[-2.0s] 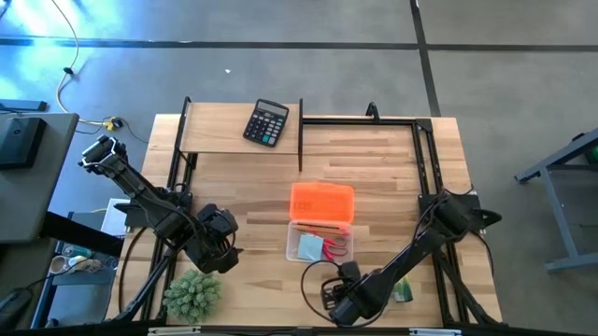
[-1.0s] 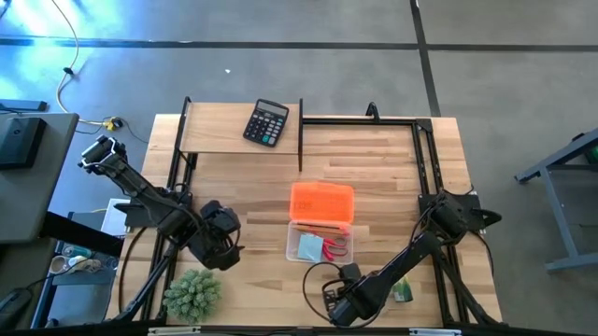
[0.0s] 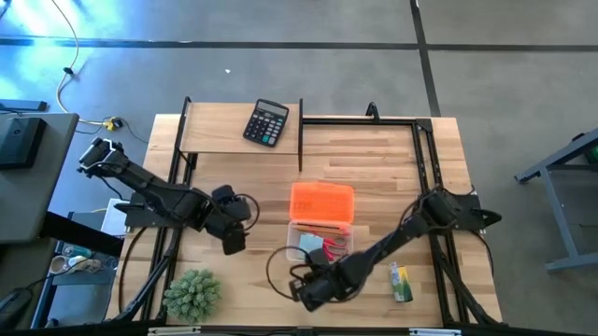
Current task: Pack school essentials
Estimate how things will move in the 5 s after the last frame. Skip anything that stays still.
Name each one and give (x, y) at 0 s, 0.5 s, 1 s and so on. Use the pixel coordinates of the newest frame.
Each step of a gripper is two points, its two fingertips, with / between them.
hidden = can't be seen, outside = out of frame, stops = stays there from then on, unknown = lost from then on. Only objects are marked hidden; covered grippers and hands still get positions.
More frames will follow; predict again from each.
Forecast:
robot's left gripper: (242, 208)/(248, 233) (244, 207)/(247, 233) (244, 207)/(247, 233) (244, 207)/(247, 233) (244, 207)/(247, 233) (244, 207)/(247, 233) (244, 208)/(247, 234) (244, 209)/(247, 235) (269, 227)/(263, 256) (289, 243)/(280, 271) (298, 243)/(291, 271)
robot's right gripper: (307, 282)/(308, 281) (293, 256)/(294, 256) (296, 238)/(296, 238) (294, 239)/(299, 238) (296, 241)/(302, 240) (296, 243)/(304, 242) (302, 240)/(313, 238) (299, 242)/(310, 240) (299, 228)/(310, 227) stops

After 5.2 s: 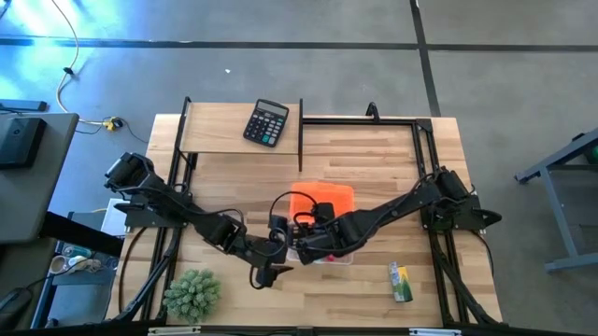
robot's left gripper: (299, 240)/(293, 268) (298, 239)/(291, 266) (287, 225)/(282, 254) (273, 205)/(271, 234) (264, 200)/(263, 229) (264, 200)/(263, 229) (264, 201)/(264, 230) (264, 200)/(265, 229) (263, 199)/(266, 226) (262, 197)/(268, 224) (262, 196)/(268, 222)
robot's right gripper: (300, 229)/(311, 229) (299, 230)/(310, 229) (306, 224)/(317, 222) (320, 230)/(331, 226) (354, 253)/(365, 248) (381, 268)/(398, 264) (391, 276)/(407, 271) (400, 275)/(416, 269) (396, 284)/(410, 279) (395, 283)/(409, 278) (398, 288)/(408, 284)

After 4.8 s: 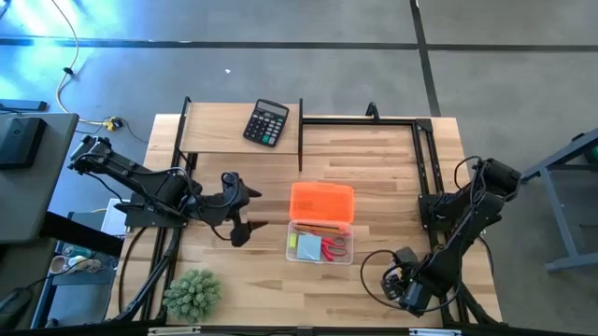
yellow and green crayon box: (401, 283) (394, 282) (383, 282) (371, 281) (349, 270) (338, 248) (332, 241) (327, 239) (322, 237) stops
robot's right gripper: (396, 287)/(409, 282) (397, 290)/(405, 286) (378, 286)/(384, 282) (370, 291)/(374, 287) (348, 282)/(352, 278) (332, 243)/(335, 237) (336, 235)/(337, 229) (332, 235)/(332, 228) stops

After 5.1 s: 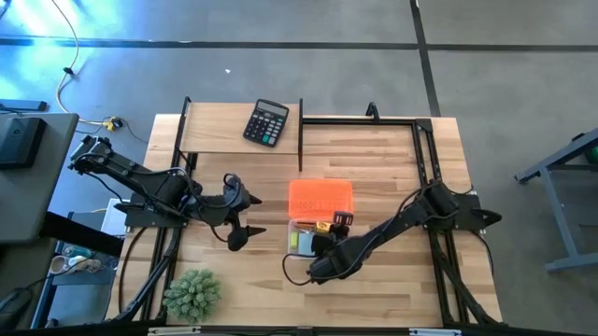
robot's left gripper: (262, 203)/(266, 230) (262, 203)/(266, 229) (262, 203)/(266, 230) (260, 206)/(263, 232) (247, 199)/(249, 225) (258, 205)/(258, 234) (286, 227)/(285, 255) (297, 239)/(297, 266) (298, 252)/(297, 266) (301, 260)/(301, 260) (300, 261)/(300, 261)
robot's right gripper: (331, 235)/(332, 229) (333, 243)/(337, 230) (331, 250)/(336, 235) (327, 240)/(336, 226) (330, 229)/(342, 216) (340, 211)/(354, 201) (329, 229)/(342, 220) (328, 233)/(339, 225) (328, 230)/(340, 222) (327, 229)/(339, 222) (327, 235)/(340, 229)

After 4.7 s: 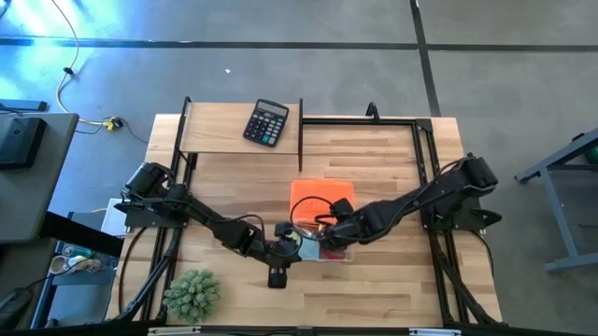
robot's left gripper: (301, 261)/(301, 261) (300, 261)/(300, 261) (300, 257)/(300, 257) (301, 256)/(301, 256) (301, 256)/(301, 256) (301, 256)/(301, 256) (300, 258)/(300, 258) (293, 253)/(293, 253) (288, 239)/(288, 239) (275, 213)/(275, 213) (260, 203)/(260, 203)
robot's right gripper: (327, 232)/(339, 225) (327, 237)/(340, 231) (323, 243)/(335, 237) (318, 254)/(330, 249) (317, 247)/(329, 241) (316, 250)/(329, 244) (316, 247)/(329, 241) (325, 241)/(338, 234) (334, 225)/(348, 218) (339, 213)/(354, 207) (351, 200)/(367, 195)

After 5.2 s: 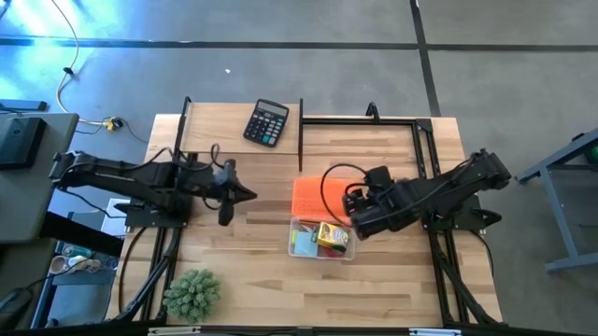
robot's left gripper: (257, 197)/(257, 197) (256, 184)/(256, 184) (256, 179)/(256, 179) (255, 176)/(256, 181) (254, 168)/(257, 178) (255, 167)/(259, 176) (272, 181)/(274, 191) (282, 196)/(283, 207) (286, 202)/(287, 214) (286, 214)/(286, 226) (287, 218)/(287, 229)
robot's right gripper: (356, 191)/(372, 187) (363, 170)/(380, 165) (383, 147)/(399, 141) (403, 134)/(418, 126) (414, 130)/(427, 120) (389, 153)/(400, 144) (362, 170)/(371, 162) (353, 174)/(363, 166) (349, 184)/(358, 176) stops

